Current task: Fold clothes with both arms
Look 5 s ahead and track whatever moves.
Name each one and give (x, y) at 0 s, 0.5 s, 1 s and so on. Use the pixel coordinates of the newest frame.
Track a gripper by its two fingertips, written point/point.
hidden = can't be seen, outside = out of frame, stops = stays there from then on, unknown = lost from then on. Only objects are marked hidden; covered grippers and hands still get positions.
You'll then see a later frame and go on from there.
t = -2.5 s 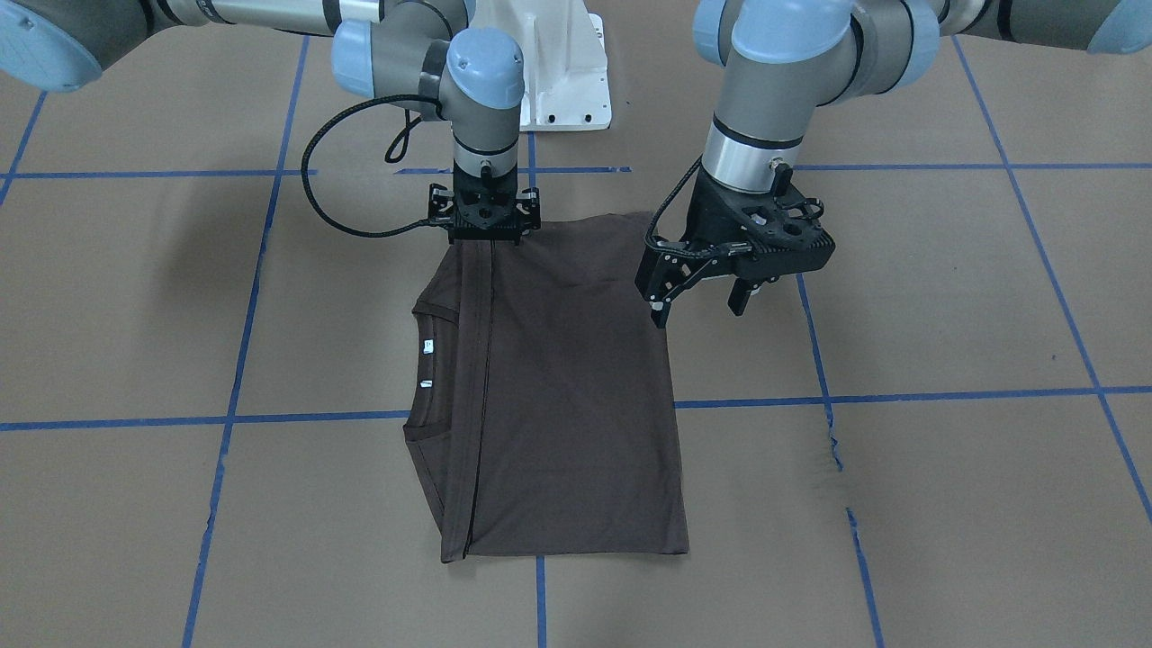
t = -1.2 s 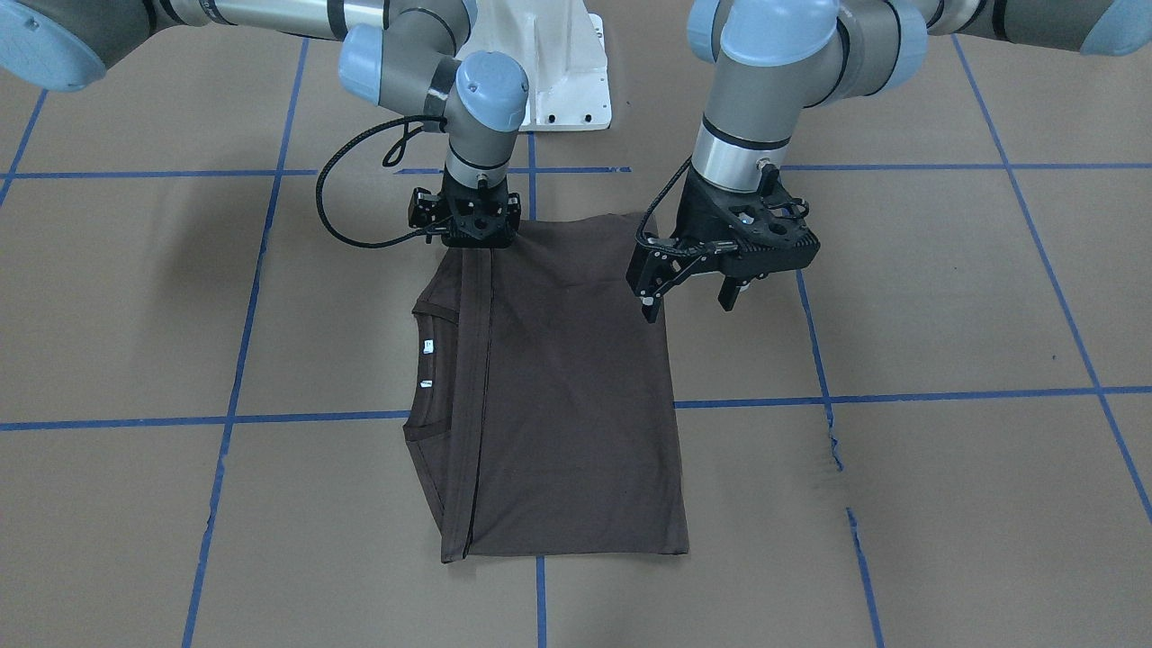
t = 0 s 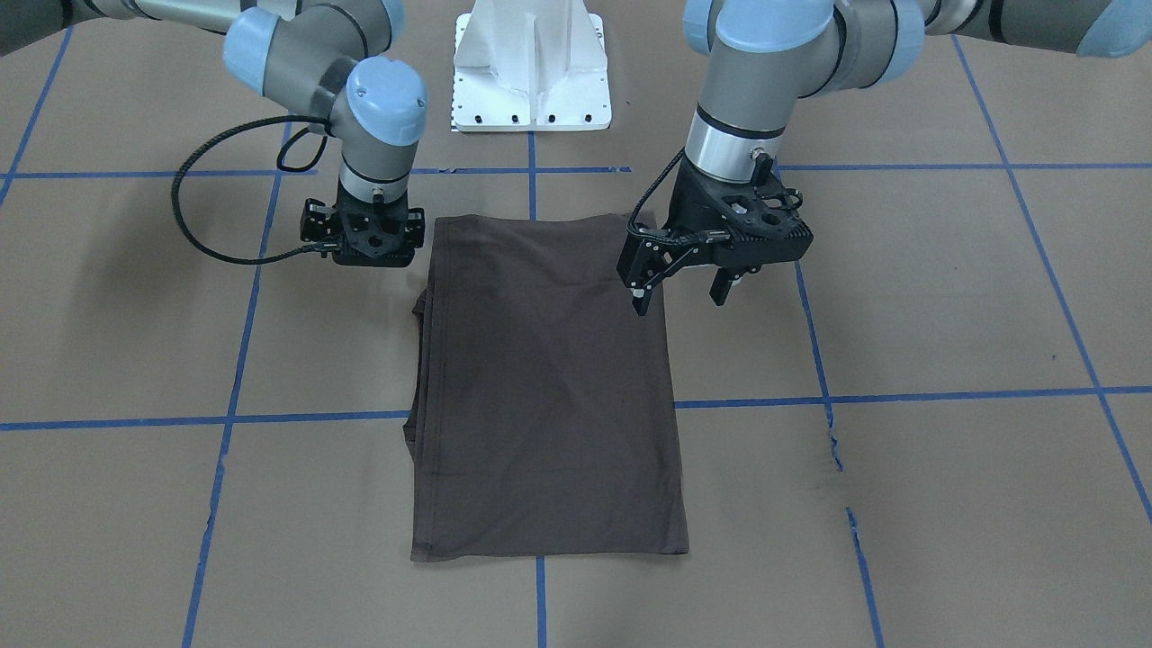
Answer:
robot's left gripper: (712, 305)/(641, 313) (704, 296)/(635, 304) (669, 240)/(614, 254) (663, 221)/(616, 240) (658, 219)/(616, 240) (664, 221)/(624, 242) (662, 224)/(628, 242) (649, 231)/(636, 238) (639, 231)/(638, 232) stops
robot's right gripper: (394, 257)/(330, 254) (427, 249)/(358, 253) (469, 217)/(400, 226) (480, 212)/(411, 219) (479, 212)/(411, 220) (478, 213)/(410, 220) (477, 213)/(409, 220) (477, 212)/(408, 219) (475, 213)/(406, 220) (484, 212)/(420, 204) (491, 223)/(446, 191)

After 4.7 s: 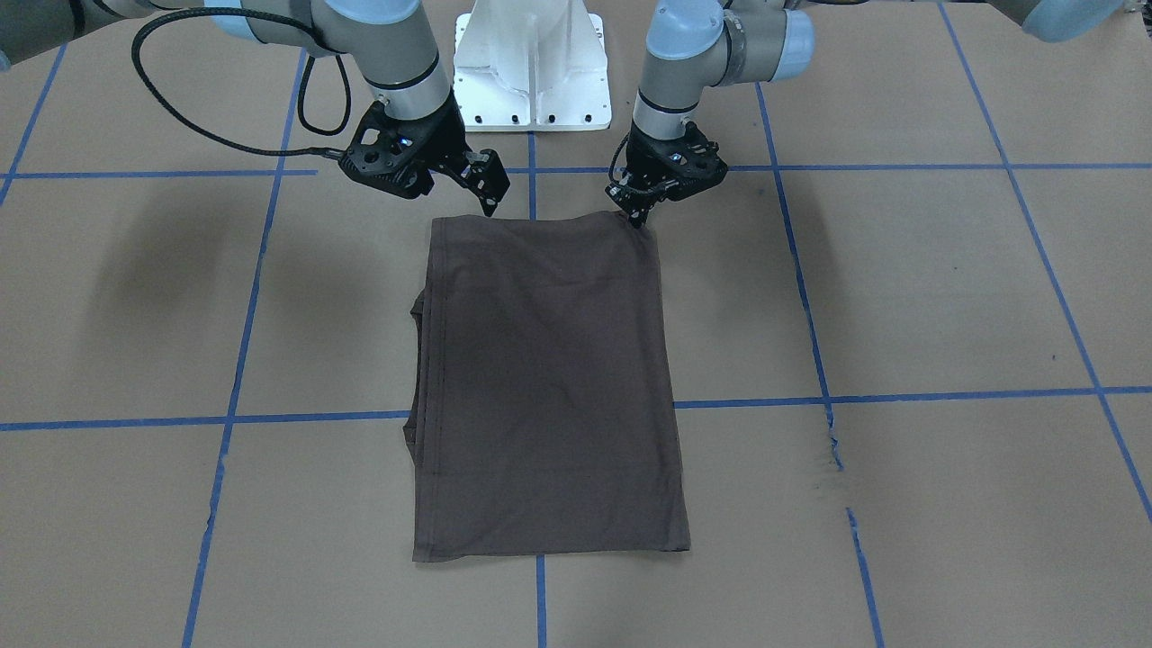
dark brown T-shirt: (545, 387) (545, 386) (545, 385) (545, 385) (545, 385) (545, 383) (544, 381) (544, 371) (544, 357) (544, 343) (546, 322)
robot's left gripper: (636, 226)/(634, 227) (635, 225)/(634, 226) (636, 217)/(635, 218) (636, 216)/(634, 217) (636, 216)/(634, 217) (636, 217)/(634, 217) (636, 217)/(634, 217) (635, 216)/(634, 217) (633, 215)/(631, 216) (619, 192)/(617, 193) (602, 132)/(600, 132)
robot's right gripper: (489, 212)/(431, 193) (491, 231)/(449, 196) (501, 251)/(463, 217) (500, 249)/(464, 214) (498, 248)/(466, 211) (498, 251)/(467, 215) (495, 247)/(473, 221) (495, 242)/(479, 224) (492, 233)/(491, 231) (489, 217)/(487, 216) (483, 174)/(481, 173)

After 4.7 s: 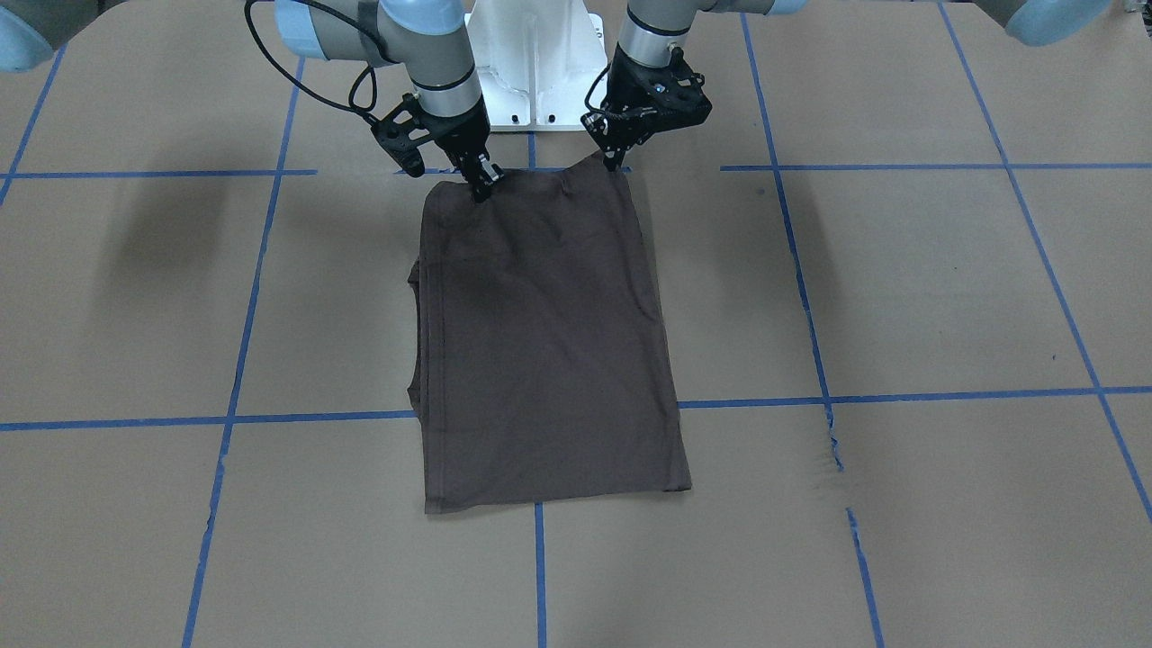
dark brown T-shirt: (544, 338) (547, 312) (550, 306) (553, 335) (555, 348) (555, 353) stops
robot's left gripper: (611, 169)/(609, 169) (602, 123)/(601, 124) (619, 149)/(617, 149) (643, 232)/(642, 232) (655, 282)/(653, 282) (656, 290)/(654, 290) (700, 375)/(682, 382) (787, 411)/(723, 431) (749, 377)/(686, 393) (660, 342)/(606, 361) (640, 365)/(587, 383)
robot's right gripper: (483, 200)/(482, 198) (483, 174)/(481, 173) (475, 210)/(473, 209) (483, 269)/(481, 268) (497, 312)/(495, 310) (499, 328)/(497, 327) (502, 432)/(481, 414) (474, 504)/(424, 460) (390, 533)/(331, 491) (260, 555)/(193, 522) (243, 559)/(176, 526)

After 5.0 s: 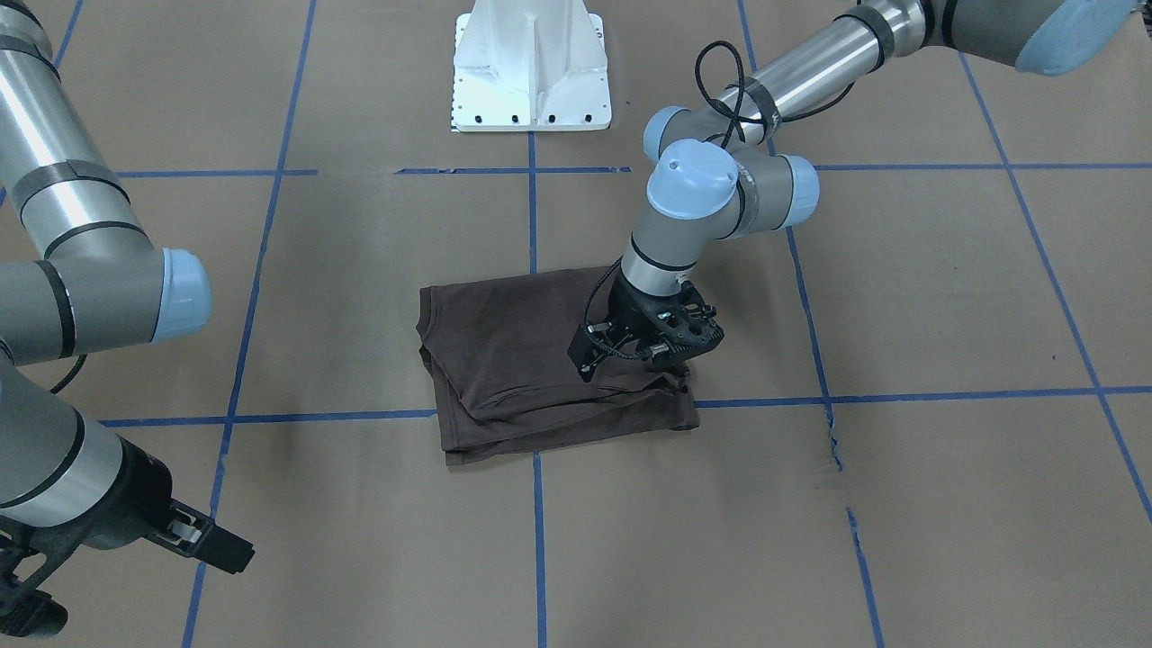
robot's left gripper: (638, 361)/(585, 379) (657, 426)/(603, 445) (744, 497)/(683, 516) (975, 518)/(905, 528) outside/(1103, 423) outside outside outside outside stops
robot's right gripper: (243, 559)/(176, 526) (244, 558)/(177, 526) (223, 538)/(155, 510) (77, 495)/(0, 486) outside outside outside outside outside outside outside

